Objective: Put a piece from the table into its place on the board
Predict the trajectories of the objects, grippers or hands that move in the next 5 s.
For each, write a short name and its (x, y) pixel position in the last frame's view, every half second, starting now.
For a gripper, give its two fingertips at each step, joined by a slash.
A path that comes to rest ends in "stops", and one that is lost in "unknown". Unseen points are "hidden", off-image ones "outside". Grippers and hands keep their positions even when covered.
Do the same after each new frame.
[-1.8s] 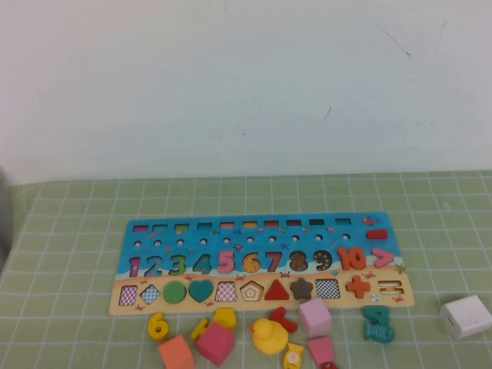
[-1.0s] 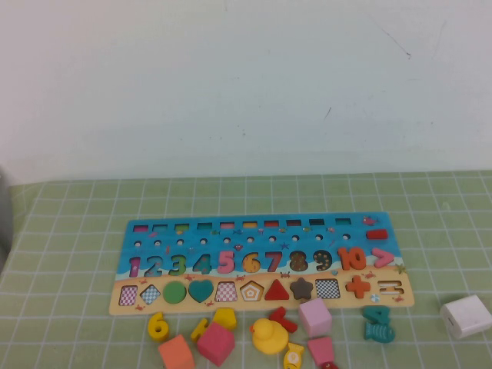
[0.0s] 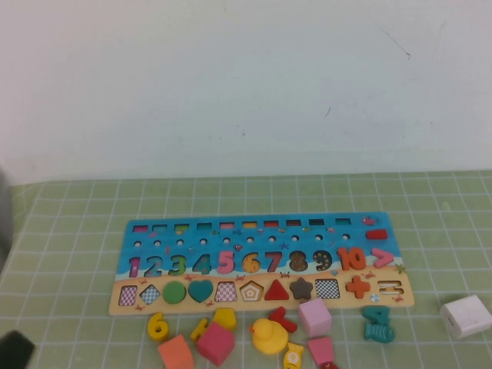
yellow number 6 piece: (158, 327) (158, 327) (158, 327) (158, 327) (158, 327) (158, 327) (157, 326) (157, 327) (158, 328) (155, 334) (178, 274)
robot's left gripper: (35, 344)/(35, 344) (58, 332)/(58, 332) (118, 336)/(118, 336) (164, 327)/(183, 332) (151, 324)/(185, 325) (148, 336)/(181, 337) (138, 331)/(171, 331) (143, 324)/(176, 323) (142, 333)/(174, 333) (147, 335)/(166, 337) (168, 277)/(187, 281)

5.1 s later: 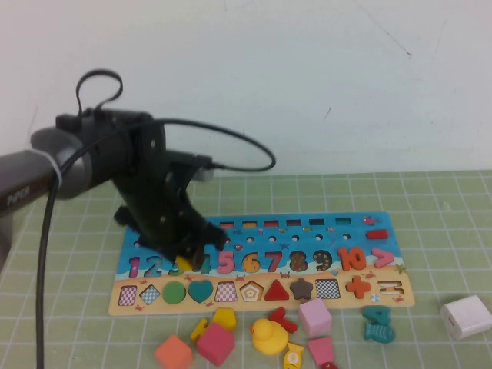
yellow number 6 piece: (184, 259) (214, 260) (244, 260) (249, 260) (249, 260) (247, 252) (244, 243) (244, 241) (247, 250) (250, 260) (251, 261)
robot's left gripper: (178, 261)/(196, 266) (230, 250)/(245, 258) (246, 259)/(260, 266) (244, 260)/(259, 268) (244, 259)/(258, 267) (241, 261)/(259, 271) (244, 262)/(259, 270) (241, 240)/(255, 247) (240, 257)/(256, 264) (243, 258)/(261, 266) (233, 232)/(242, 237)

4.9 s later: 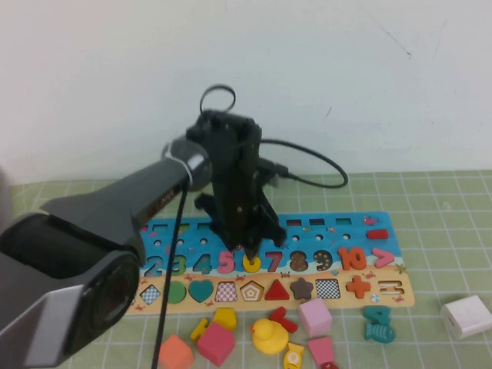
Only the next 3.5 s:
robot's left gripper: (235, 247)/(250, 254) (240, 162)/(241, 162) (179, 209)/(179, 209) (78, 321)/(78, 321) (27, 367)/(28, 367) (33, 361)/(33, 361) outside outside

